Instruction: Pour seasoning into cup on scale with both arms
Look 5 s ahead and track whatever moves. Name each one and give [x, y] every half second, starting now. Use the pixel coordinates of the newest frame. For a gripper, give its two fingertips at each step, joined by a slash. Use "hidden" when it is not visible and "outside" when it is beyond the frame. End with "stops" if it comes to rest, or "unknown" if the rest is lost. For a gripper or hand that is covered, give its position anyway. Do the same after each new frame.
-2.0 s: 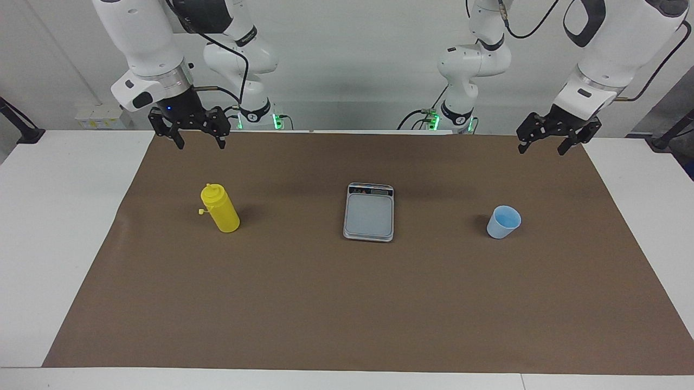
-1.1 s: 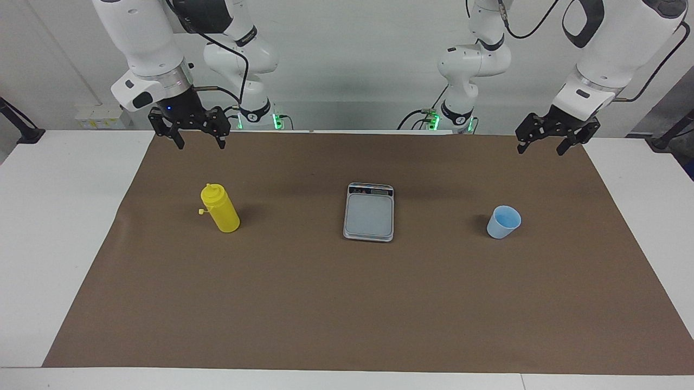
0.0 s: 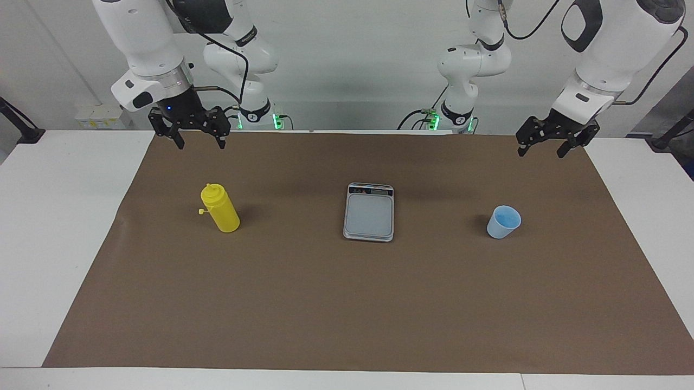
light blue cup: [503, 222] [503, 222] [503, 222] [503, 222] [503, 222] [506, 218] [498, 207] [444, 192] [388, 189] [379, 195] [373, 200]
robot's left gripper: [524, 154]/[560, 154] [528, 175]/[562, 173] [519, 208]/[547, 203] [513, 216]/[538, 209] [510, 222]/[526, 217] [515, 220]/[516, 220] [519, 208]/[521, 208] [455, 190]/[457, 190] [399, 190]/[400, 190] [386, 199]/[388, 199] [384, 202]/[385, 202]

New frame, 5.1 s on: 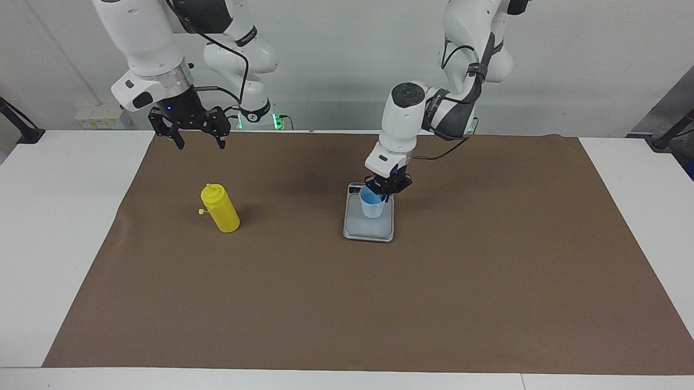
robot's left gripper: [384, 203]/[385, 203] [377, 204]/[390, 203] [396, 205]/[427, 201] [455, 190]/[489, 187] [505, 169]/[542, 169] [529, 153]/[567, 152] stops
robot's right gripper: [184, 146]/[222, 146] [184, 146]/[222, 146] [184, 146]/[222, 146] [184, 146]/[222, 146] [184, 146]/[222, 146] [184, 146]/[222, 146] [171, 145]/[208, 146] [156, 146]/[189, 153] [149, 162]/[166, 179] [164, 194]/[173, 216] [194, 206]/[193, 232]

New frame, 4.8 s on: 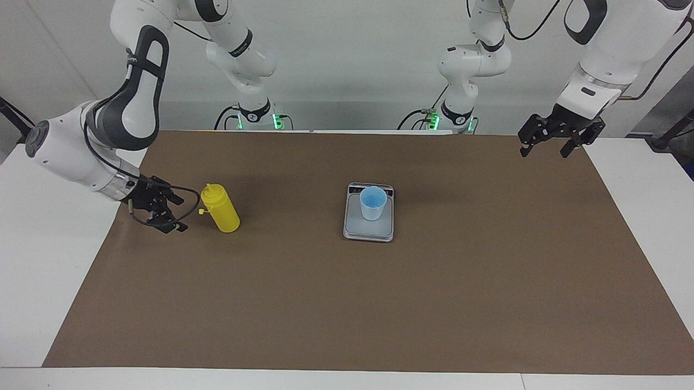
yellow squeeze bottle: [220, 208] [220, 208] [222, 208] [229, 208] [244, 212] [273, 216] [303, 218] [314, 220] [321, 217] stops
robot's right gripper: [183, 204]/[186, 229] [201, 201]/[200, 228] [215, 194]/[215, 219] [230, 201]/[232, 216] [243, 206]/[244, 220] [274, 210]/[276, 223] [303, 211]/[304, 224] [312, 215]/[317, 227] [315, 211]/[322, 222] [328, 207]/[338, 219] [321, 210]/[331, 222]

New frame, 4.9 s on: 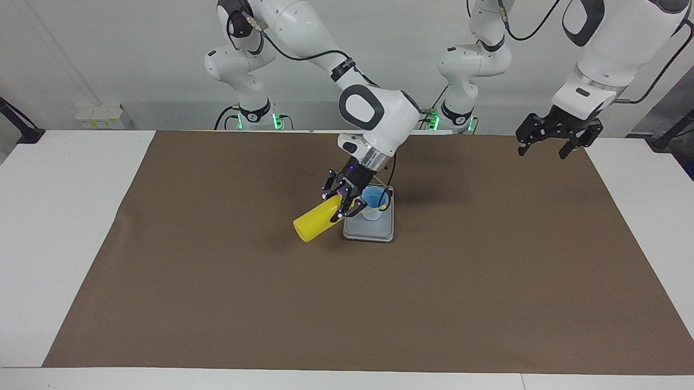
yellow squeeze bottle: [323, 217] [325, 219] [325, 219] [324, 219] [327, 220] [330, 220] [333, 220] [333, 220] [328, 219] [313, 211] [294, 200]
robot's right gripper: [322, 209]/[332, 221] [323, 211]/[334, 223] [320, 210]/[331, 221] [322, 212]/[334, 224] [325, 214]/[336, 226] [328, 215]/[339, 226] [330, 216]/[341, 227] [330, 216]/[341, 227] [330, 215]/[341, 226] [308, 204]/[313, 216] [303, 196]/[301, 209]

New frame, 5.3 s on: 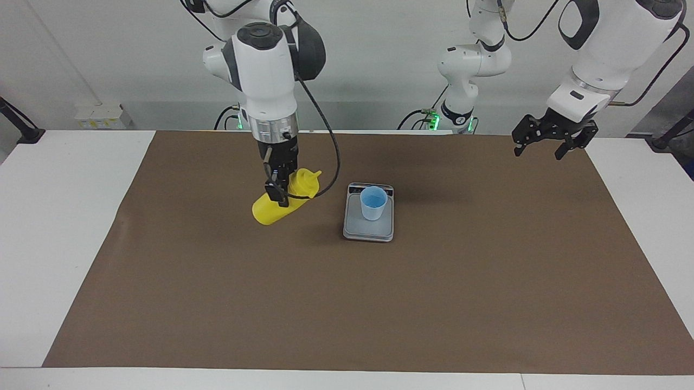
yellow squeeze bottle: [285, 197] [273, 188] [265, 187] [236, 184] [217, 186] [197, 193] [194, 199] [188, 203] stops
robot's left gripper: [520, 153]/[558, 155] [519, 153]/[557, 155] [519, 153]/[557, 155] [518, 153]/[556, 156] [517, 153]/[555, 156] [516, 154]/[554, 156] [516, 154]/[554, 156] [516, 155]/[554, 157] [516, 155]/[554, 157] [486, 155]/[523, 156] [497, 155]/[536, 157]
robot's right gripper: [290, 191]/[284, 205] [279, 183]/[271, 198] [270, 182]/[262, 198] [243, 179]/[235, 194] [223, 180]/[216, 195] [202, 187]/[195, 200] [201, 194]/[194, 207] [195, 194]/[185, 211] [177, 179]/[167, 202] [169, 174]/[173, 195] [176, 178]/[197, 191]

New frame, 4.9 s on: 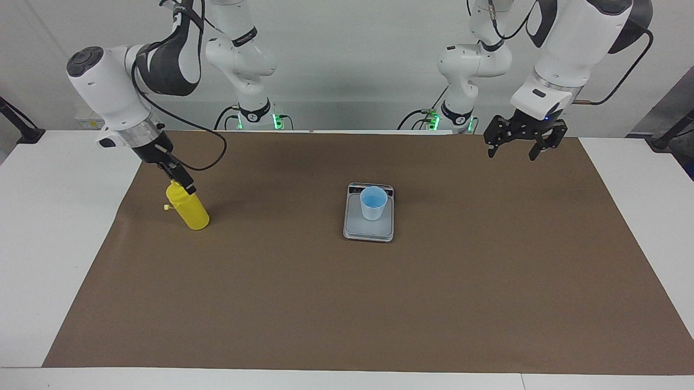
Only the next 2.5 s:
robot's left gripper: [494, 155]/[532, 157] [514, 156]/[553, 158] [518, 156]/[557, 158] [524, 155]/[563, 158] stops
robot's right gripper: [175, 177]/[192, 192] [189, 178]/[220, 186] [191, 167]/[228, 172] [182, 148]/[222, 152] [199, 147]/[237, 148] [192, 147]/[230, 148]

